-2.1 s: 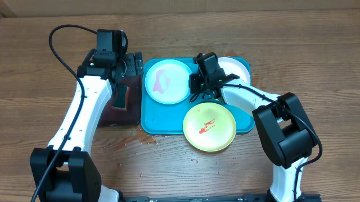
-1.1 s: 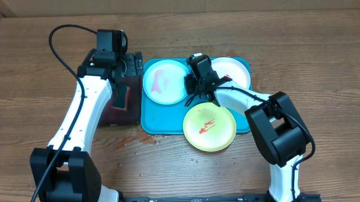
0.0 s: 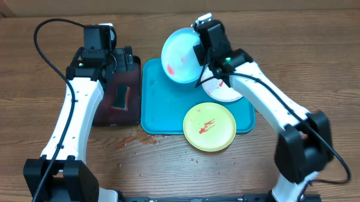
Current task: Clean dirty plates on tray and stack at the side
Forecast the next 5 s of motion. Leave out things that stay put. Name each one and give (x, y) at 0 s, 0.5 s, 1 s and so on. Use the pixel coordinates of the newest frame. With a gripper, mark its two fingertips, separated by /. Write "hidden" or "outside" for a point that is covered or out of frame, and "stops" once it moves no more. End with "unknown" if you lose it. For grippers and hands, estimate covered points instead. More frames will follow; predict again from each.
light blue plate: (184, 56) (195, 55) (198, 49) (193, 47) (186, 56) (187, 64) (184, 64) (183, 64) (183, 64) (183, 67) (192, 59)
robot's right gripper: (209, 43)/(209, 43) (215, 40)/(215, 40) (208, 37)/(208, 37) (205, 31)/(205, 31) (189, 43)/(189, 43) (185, 49)/(185, 49) (181, 49)/(181, 49) (183, 48)/(183, 48) (183, 47)/(183, 47) (207, 56)/(207, 56) (221, 48)/(221, 48)

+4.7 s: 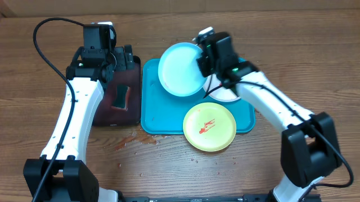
light blue plate: (183, 69) (223, 60) (287, 66) (289, 75) (289, 80) stops
yellow plate: (209, 127) (209, 127) (209, 127) (209, 127) (209, 127) (209, 127) (209, 127) (209, 127) (204, 121) (191, 108) (183, 101)
robot's right gripper: (206, 54)/(206, 54) (259, 47)/(259, 47) (315, 73)/(315, 73) (316, 81)/(322, 84) (307, 78)/(319, 86) (241, 87)/(256, 91) (227, 110)/(249, 115) (222, 120)/(237, 121) (228, 119)/(229, 119) (218, 105)/(218, 105) (201, 97)/(201, 97)

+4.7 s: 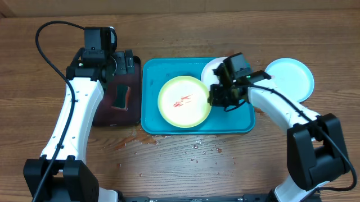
yellow plate: (184, 102) (182, 100) (180, 99) stops
green and orange sponge: (120, 98) (120, 98) (120, 98) (120, 98) (120, 98) (120, 98) (120, 98) (120, 98) (120, 99) (120, 100) (115, 76)
robot's left gripper: (98, 62)/(127, 60) (98, 62)/(128, 60) (99, 65)/(128, 62) (102, 68)/(131, 66) (104, 76)/(131, 74) (106, 94)/(132, 93) (107, 88)/(130, 87) (116, 95)/(133, 95) (120, 92)/(129, 92) (124, 94)/(124, 94) (115, 65)/(115, 65)
robot's right gripper: (209, 100)/(209, 100) (201, 93)/(201, 93) (198, 92)/(205, 92) (192, 74)/(212, 71) (207, 62)/(231, 59) (222, 58)/(247, 58) (222, 58)/(247, 57) (222, 57)/(247, 57) (222, 58)/(247, 58) (222, 58)/(247, 58) (223, 62)/(248, 62)

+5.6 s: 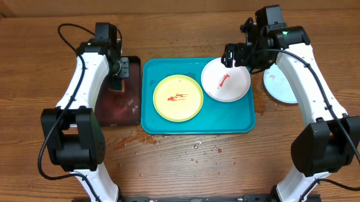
yellow plate: (178, 98) (178, 98) (178, 98) (178, 98) (178, 98) (178, 98) (178, 98) (177, 103) (175, 105) (175, 100) (173, 93)
green and orange sponge: (116, 81) (116, 83) (132, 78) (162, 77) (177, 92) (178, 93) (177, 93) (175, 97) (175, 97) (177, 94) (175, 89)
robot's left gripper: (119, 74)/(119, 74) (114, 78)/(114, 78) (128, 74)/(128, 74) (175, 70)/(175, 70) (182, 85)/(183, 85) (181, 87)/(181, 87) (181, 87)/(181, 87) (179, 91)/(179, 91) (179, 91)/(180, 91) (180, 88)/(180, 88) (179, 84)/(179, 84)
robot's right gripper: (223, 62)/(248, 62) (223, 62)/(248, 62) (223, 66)/(248, 66) (224, 76)/(246, 76) (210, 89)/(228, 89) (201, 104)/(211, 103) (202, 101)/(210, 100) (201, 103)/(205, 103) (199, 99)/(199, 99) (198, 89)/(198, 89) (197, 83)/(197, 83)

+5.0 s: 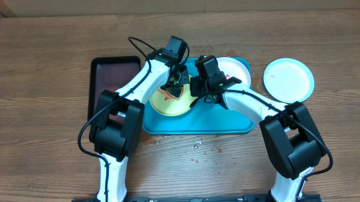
green and orange sponge: (175, 89) (169, 97) (165, 91) (162, 88) (171, 89) (168, 92) (165, 95) (166, 93) (166, 92) (159, 97) (175, 88)
robot's left gripper: (179, 84)/(179, 84) (170, 92)/(170, 92) (164, 83)/(164, 83) (166, 81)/(167, 81) (176, 83)/(177, 83) (163, 88)/(163, 88) (176, 89)/(176, 89) (182, 83)/(183, 83) (169, 87)/(169, 87) (163, 91)/(163, 91) (180, 80)/(180, 80)

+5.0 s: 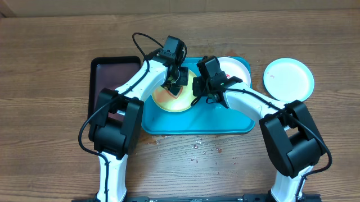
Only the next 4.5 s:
green and orange sponge: (175, 88) (168, 88) (167, 91) (171, 94) (174, 94) (174, 96) (171, 94) (165, 87) (155, 81) (129, 74)
robot's left gripper: (180, 80)/(180, 80) (167, 79)/(167, 79) (164, 91)/(165, 91) (170, 93)/(170, 93) (179, 86)/(179, 86) (182, 93)/(183, 93) (171, 88)/(171, 88) (155, 83)/(155, 83) (166, 69)/(167, 69) (140, 66)/(140, 66)

